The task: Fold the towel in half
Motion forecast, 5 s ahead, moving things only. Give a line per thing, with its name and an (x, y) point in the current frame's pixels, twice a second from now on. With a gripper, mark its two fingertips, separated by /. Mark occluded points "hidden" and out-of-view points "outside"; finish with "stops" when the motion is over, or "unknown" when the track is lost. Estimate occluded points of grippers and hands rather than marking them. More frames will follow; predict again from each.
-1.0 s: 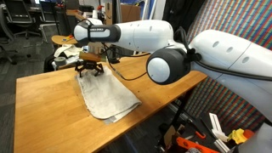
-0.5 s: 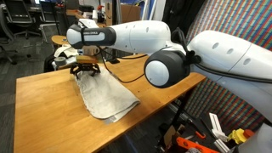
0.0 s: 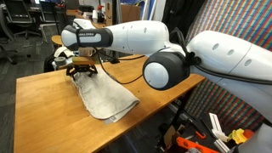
gripper: (90, 80)/(75, 82) (89, 80)/(74, 81) (90, 80)/(75, 79) (93, 79)/(79, 77) (96, 77)/(83, 74) (99, 74)/(87, 72) (103, 73)/(89, 73) (95, 68)/(80, 66) (95, 64)/(80, 62) (97, 63)/(83, 62) (100, 62)/(87, 62)

